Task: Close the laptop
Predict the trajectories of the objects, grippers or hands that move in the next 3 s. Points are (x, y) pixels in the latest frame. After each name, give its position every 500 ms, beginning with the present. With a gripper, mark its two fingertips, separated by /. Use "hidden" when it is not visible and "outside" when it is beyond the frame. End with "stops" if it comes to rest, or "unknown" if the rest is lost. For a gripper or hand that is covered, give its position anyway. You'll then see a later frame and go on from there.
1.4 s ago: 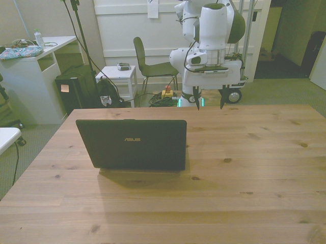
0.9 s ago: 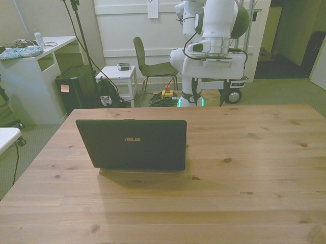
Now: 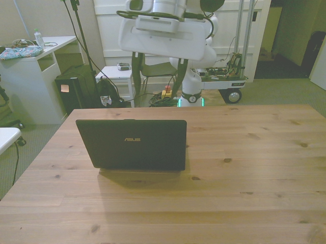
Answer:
black ASUS laptop: (135, 144) (135, 144) (135, 144) (135, 144) (136, 142) (139, 139) (142, 145)
robot gripper: (138, 95)/(172, 99) (132, 111)/(162, 115) (126, 126)/(152, 130) (127, 134)/(145, 137) (142, 131)/(147, 131) (165, 123)/(167, 123) (168, 127)/(169, 127)

